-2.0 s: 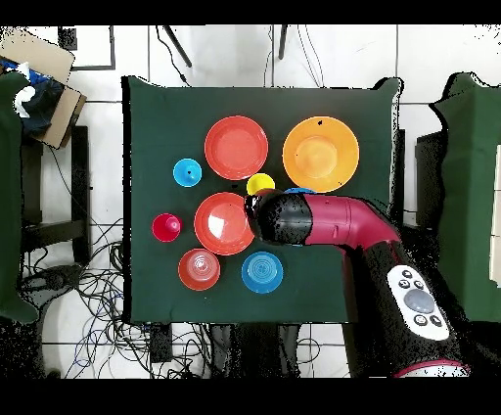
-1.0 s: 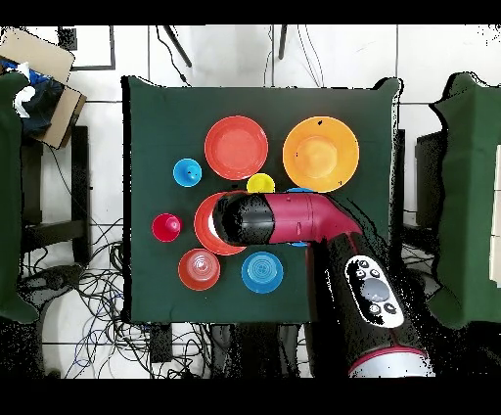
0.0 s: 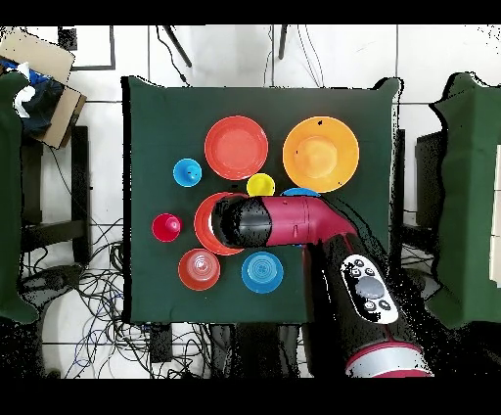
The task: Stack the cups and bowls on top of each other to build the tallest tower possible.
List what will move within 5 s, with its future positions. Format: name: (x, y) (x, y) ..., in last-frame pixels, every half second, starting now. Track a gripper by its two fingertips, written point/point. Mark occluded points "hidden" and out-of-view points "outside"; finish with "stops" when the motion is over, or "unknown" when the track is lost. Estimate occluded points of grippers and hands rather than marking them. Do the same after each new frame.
gripper: (234, 205)/(250, 203) (234, 205)/(250, 203) (234, 204)/(251, 202) (233, 208)/(249, 206) (219, 221)/(236, 221) (217, 227)/(233, 228) (233, 223)/(249, 225) (240, 218)/(256, 220) (243, 210)/(260, 213) (254, 190)/(271, 193) (258, 150)/(274, 154)

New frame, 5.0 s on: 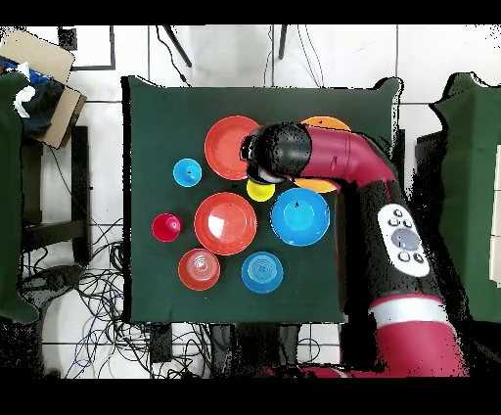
gripper: (257, 143)/(273, 146) (247, 122)/(263, 126) (244, 121)/(260, 125) (253, 115)/(269, 118) (271, 109)/(287, 114) (294, 121)/(310, 126) (303, 136)/(318, 140) (292, 139)/(306, 143) (282, 132)/(297, 136) (274, 131)/(289, 135) (271, 133)/(286, 136)

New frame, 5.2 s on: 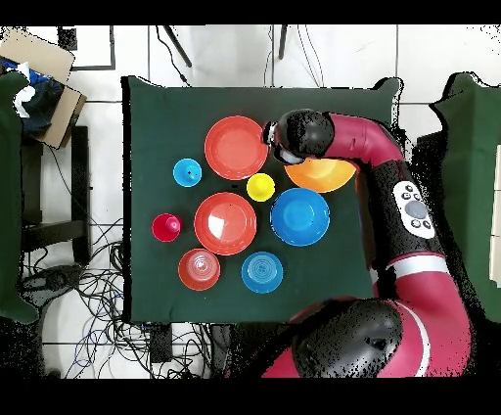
gripper: (271, 134)/(286, 138) (268, 136)/(282, 139) (266, 138)/(281, 142) (268, 138)/(282, 141) (272, 136)/(286, 139) (287, 133)/(301, 137) (291, 133)/(306, 137) (288, 135)/(302, 139) (285, 139)/(299, 142) (282, 148)/(296, 151) (284, 155)/(297, 157)

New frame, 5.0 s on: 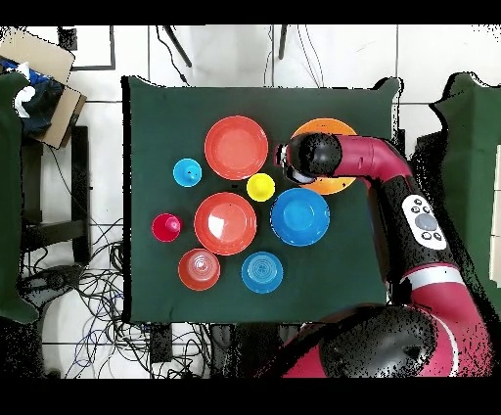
large orange bowl: (324, 157) (329, 156) (330, 155) (321, 149) (311, 149) (308, 150) (312, 153) (314, 157) (311, 168) (306, 185) (303, 194)
gripper: (284, 155)/(297, 157) (293, 152)/(295, 153) (294, 149)/(296, 150) (292, 144)/(292, 144) (285, 141)/(285, 141) (282, 141)/(282, 141) (286, 143)/(286, 143) (287, 144)/(287, 144) (281, 157)/(281, 157) (274, 176)/(274, 176) (271, 189)/(271, 189)

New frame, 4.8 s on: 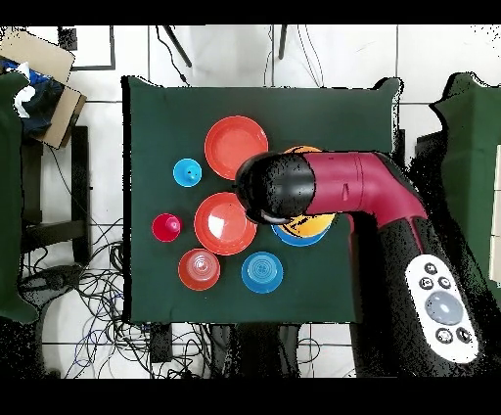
large orange bowl: (303, 192) (302, 198) (305, 205) (310, 205) (304, 215) stops
gripper: (272, 185)/(272, 185) (272, 193)/(272, 193) (274, 199)/(274, 199) (281, 199)/(281, 199) (273, 200)/(291, 201) (278, 203)/(295, 204) (276, 202)/(293, 204) (240, 196)/(258, 196) (220, 184)/(238, 184) (219, 174)/(236, 174) (216, 170)/(233, 169)

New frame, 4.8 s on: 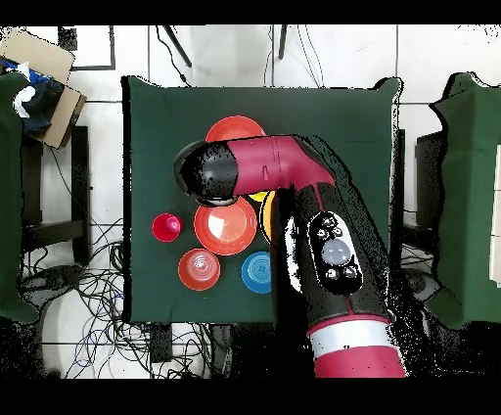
gripper: (219, 172)/(237, 171) (213, 169)/(230, 169) (210, 169)/(227, 169) (201, 160)/(219, 160) (190, 145)/(208, 145) (190, 141)/(208, 142) (195, 146)/(212, 146) (196, 145)/(213, 146) (198, 143)/(214, 144) (196, 150)/(212, 150) (188, 150)/(204, 150)

